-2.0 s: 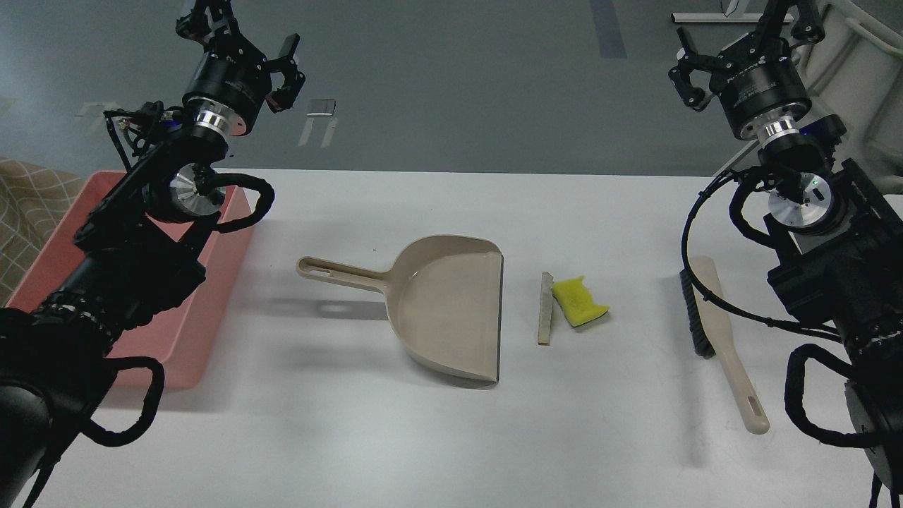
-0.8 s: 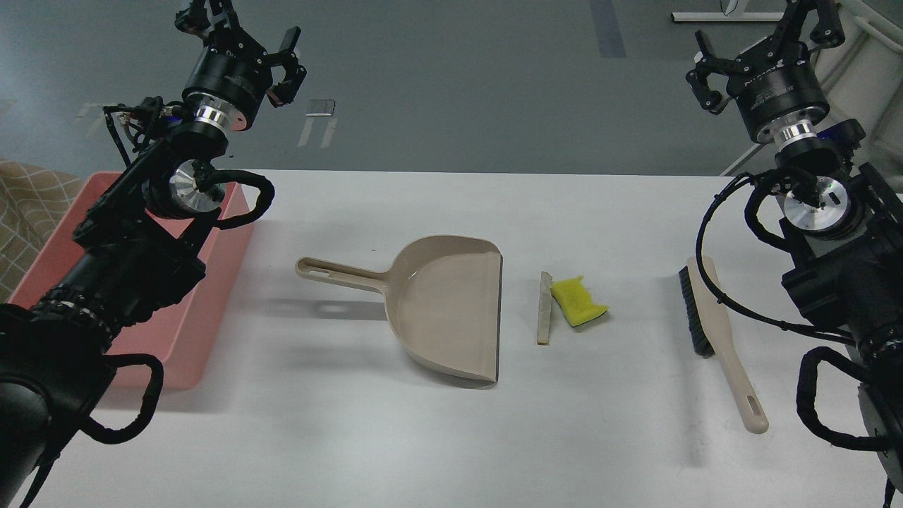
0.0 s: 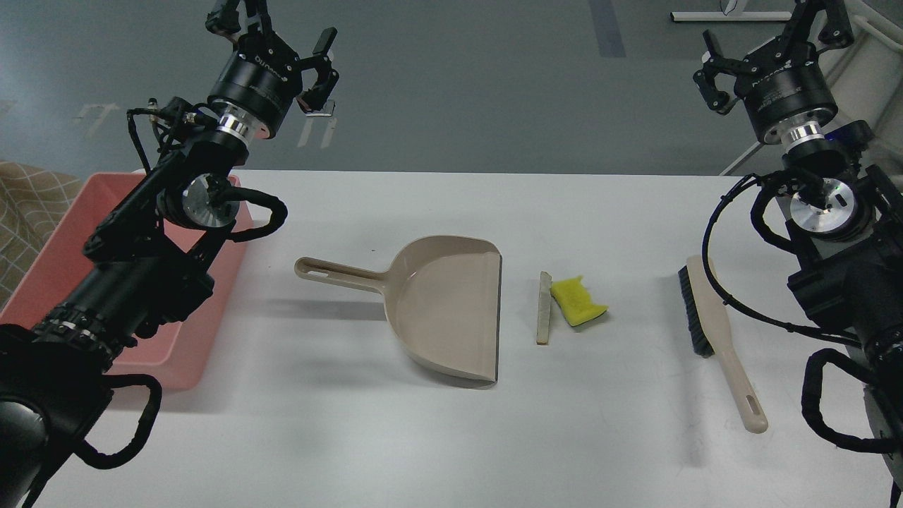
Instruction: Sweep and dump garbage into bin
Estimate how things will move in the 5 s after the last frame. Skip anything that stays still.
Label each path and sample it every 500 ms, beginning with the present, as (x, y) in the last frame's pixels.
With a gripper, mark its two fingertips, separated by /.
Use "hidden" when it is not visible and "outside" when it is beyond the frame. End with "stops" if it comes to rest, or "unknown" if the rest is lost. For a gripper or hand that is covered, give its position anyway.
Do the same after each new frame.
robot's left gripper: outside/(327, 26) (307, 47)/(342, 105) (340, 164)/(342, 199) (314, 253)/(311, 284) (317, 268)/(314, 299) (328, 255)/(327, 286) (345, 249)/(343, 279) (350, 242)/(348, 270) (349, 243)/(347, 263) (348, 246)/(346, 260) (346, 248)/(345, 254)
robot's right gripper: outside/(715, 27) outside/(736, 28) outside/(756, 30) outside/(761, 39) outside/(762, 35) outside/(763, 40) outside/(762, 42) outside/(762, 43) stops

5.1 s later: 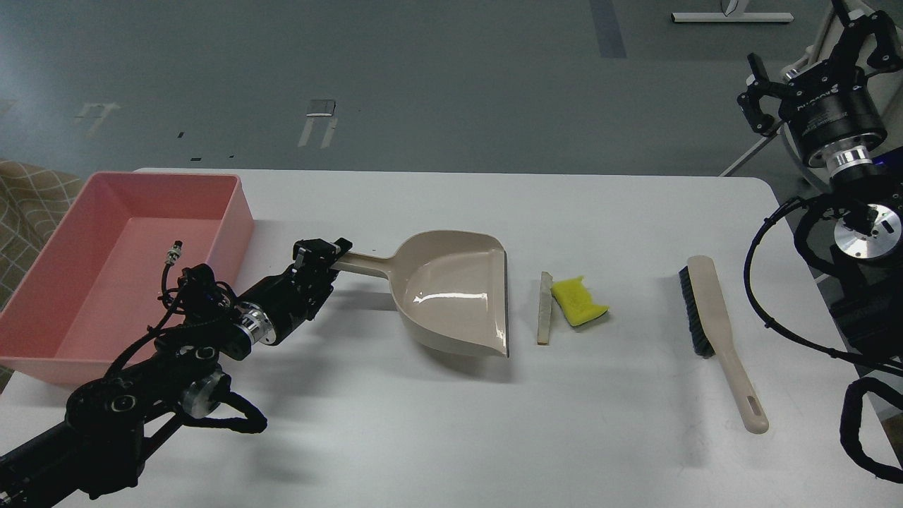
beige dustpan: (435, 286) (446, 262) (442, 275) (437, 275) (434, 276) (445, 279) stops
beige hand brush: (718, 333) (718, 333) (718, 333) (718, 333) (718, 333) (718, 333) (718, 333) (718, 333) (718, 333) (718, 332) (696, 333)
robot's left gripper: (347, 247)/(347, 252) (351, 215)/(351, 215) (355, 220)/(355, 220) (349, 220)/(349, 220) (345, 226)/(345, 226) (357, 231)/(357, 231) stops
robot's right gripper: outside/(761, 50) outside/(785, 27) (823, 28)/(793, 95) (895, 79)/outside (822, 181)/(863, 200) (795, 333)/(845, 350) (750, 377)/(797, 395) (724, 376)/(758, 388) (721, 379)/(745, 387) (724, 381)/(733, 384) (722, 378)/(722, 378)

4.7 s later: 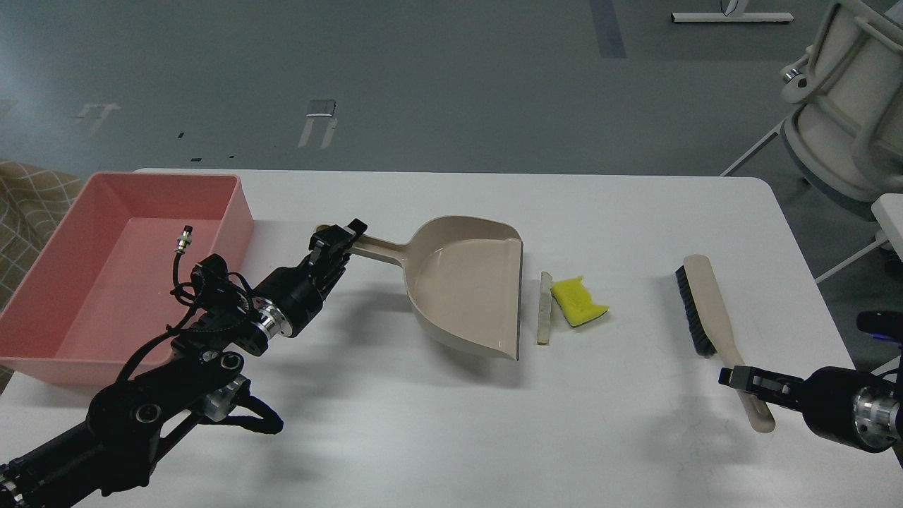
beige dustpan: (449, 278) (445, 284) (442, 290) (446, 292) (448, 293) (449, 295) (449, 296) (451, 295) (456, 286) (463, 263) (468, 244)
beige hand brush: (718, 332) (675, 334) (630, 334) (591, 299) (560, 260) (560, 242) (572, 292) (536, 298) (606, 260) (694, 292) (745, 327)
yellow and green sponge: (578, 302) (578, 302) (575, 302) (529, 292) (483, 282) (450, 274) (452, 275) (444, 278) (443, 274) (448, 253) (451, 236)
triangular bread slice: (545, 308) (545, 308) (543, 307) (530, 300) (521, 292) (514, 287) (514, 286) (494, 288) (484, 281) (490, 258) (494, 240)
robot's left gripper: (360, 230)/(360, 230) (358, 235)/(358, 235) (356, 245)/(356, 245) (361, 244)/(361, 244) (365, 244)/(365, 244) (360, 253)/(360, 253) (364, 254)/(364, 254) (363, 253)/(363, 253) (365, 248)/(365, 248) (378, 232)/(378, 232) (370, 215)/(370, 215)
robot's right gripper: (728, 381)/(728, 381) (711, 374)/(711, 374) (640, 386)/(640, 386) (578, 357)/(578, 357) (521, 329)/(521, 329) (573, 285)/(573, 285) (592, 357)/(592, 357) (520, 343)/(520, 343) (603, 305)/(603, 305) (724, 358)/(724, 358) (749, 373)/(756, 376)

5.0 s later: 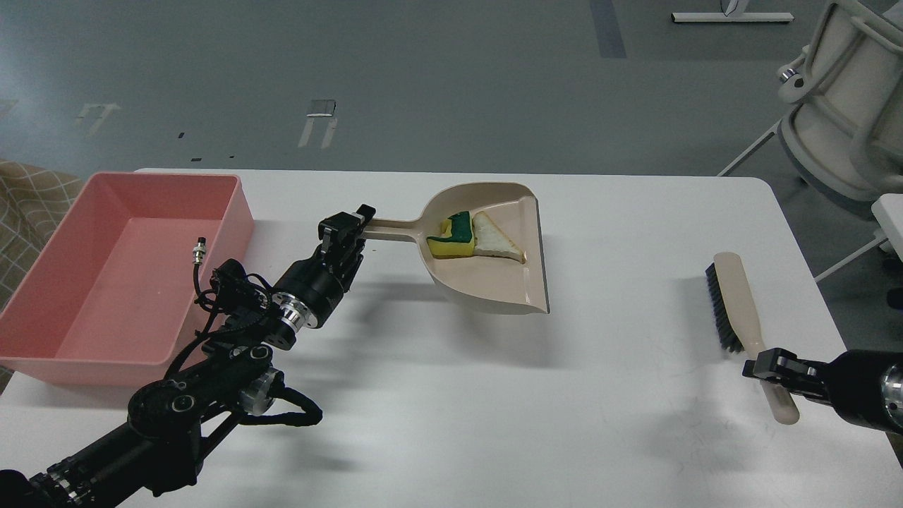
beige dustpan: (468, 244) (463, 240) (459, 238) (459, 235) (457, 234) (456, 233) (448, 220) (428, 196) (400, 168) (326, 168) (249, 175)
beige hand brush: (745, 327) (743, 323) (743, 322) (745, 324) (746, 325) (725, 332) (707, 337) stops
yellow and green sponge: (451, 236) (447, 231) (444, 230) (443, 227) (441, 227) (440, 226) (432, 213) (413, 189) (386, 160) (315, 161) (240, 171)
triangular bread slice: (494, 240) (489, 236) (486, 234) (485, 231) (484, 230) (482, 229) (474, 216) (457, 191) (432, 163) (363, 167) (287, 174)
robot's left gripper: (370, 215)/(370, 215) (363, 211)/(363, 211) (360, 211)/(360, 211) (361, 206)/(361, 206) (360, 206)/(360, 206) (358, 206)/(358, 206) (355, 202)/(355, 202) (317, 170)/(317, 170) (291, 137)/(291, 137) (207, 110)/(207, 110) (125, 148)/(125, 148)
robot's right gripper: (748, 373)/(756, 377) (738, 362)/(769, 378) (735, 360)/(773, 379) (733, 358)/(788, 386) (741, 368)/(762, 379) (732, 360)/(785, 387) (746, 306)/(799, 336) (716, 122)/(719, 178) (726, 84)/(678, 146) (739, 107)/(687, 164) (740, 125)/(689, 181)

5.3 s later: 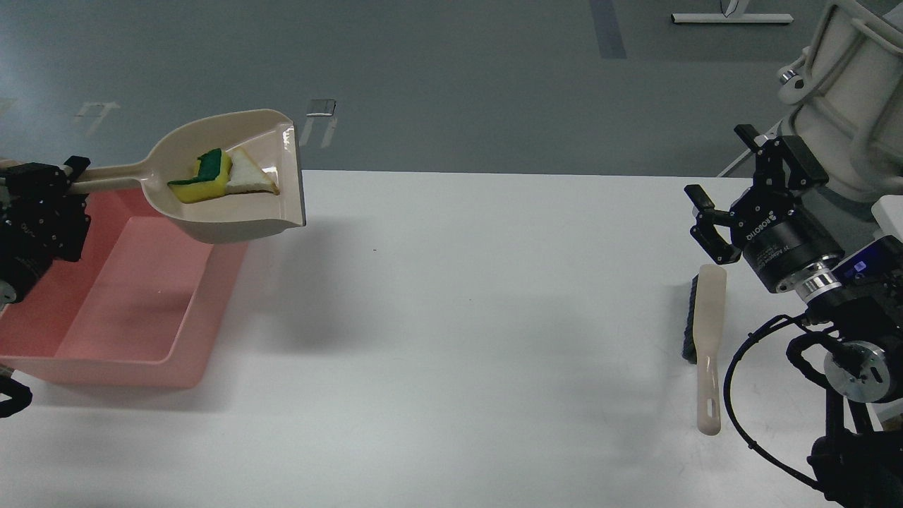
beige dustpan: (210, 176) (126, 191) (93, 202) (82, 213) (75, 213) (90, 214) (78, 226) (64, 165) (195, 114) (359, 195) (412, 232)
yellow and green sponge: (202, 176) (119, 193) (88, 201) (75, 207) (68, 206) (89, 199) (160, 216) (212, 244) stops
triangular bread slice: (248, 175) (168, 188) (139, 198) (127, 212) (121, 213) (138, 217) hidden hidden hidden hidden hidden
robot's left gripper: (80, 167)/(80, 167) outside outside outside outside outside outside outside outside (261, 106)/(261, 106) (323, 167)/(323, 168)
robot's right gripper: (744, 126)/(694, 181) (751, 133)/(702, 188) (753, 141)/(705, 196) (755, 141)/(706, 196) (760, 145)/(712, 200) (766, 152)/(719, 206) (776, 147)/(727, 202) (775, 147)/(727, 202) (803, 137)/(751, 193) (831, 132)/(776, 188) (884, 102)/(818, 159)

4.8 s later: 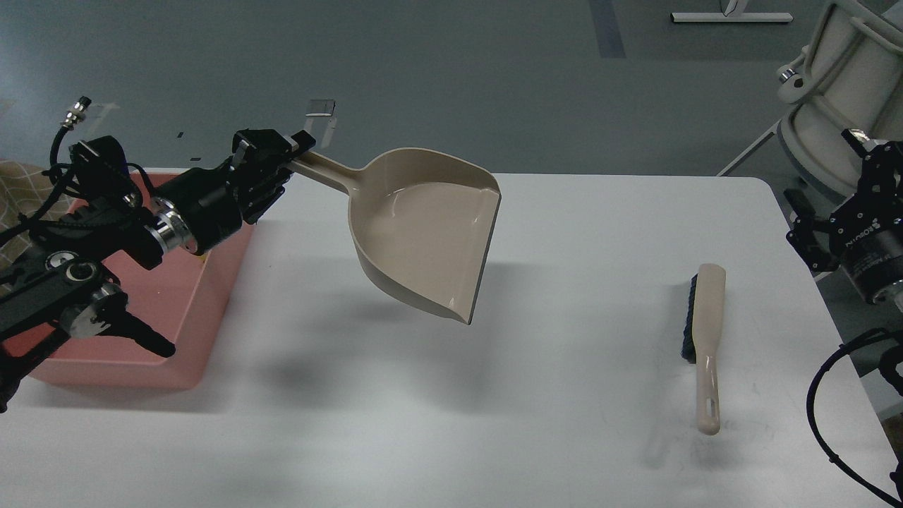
beige dustpan: (405, 223) (427, 251) (418, 261) (420, 273) (418, 280) (416, 290) stops
robot's left gripper: (308, 146)/(308, 147) (332, 193)/(332, 194) (323, 216)/(323, 216) (326, 231)/(326, 235) (326, 228)/(325, 243) (323, 222)/(318, 262) (324, 230)/(318, 274) (313, 240)/(304, 284) (298, 259)/(286, 303) (255, 169)/(255, 219) (176, 69)/(198, 128)
robot's right gripper: (856, 129)/(796, 185) outside/(855, 82) outside/(794, 59) (870, 2)/(795, 66) (875, 1)/(800, 66) (874, 4)/(800, 67) (872, 12)/(799, 75) (871, 17)/(798, 80) (873, 23)/(800, 85) (876, 15)/(801, 76) outside/(787, 31)

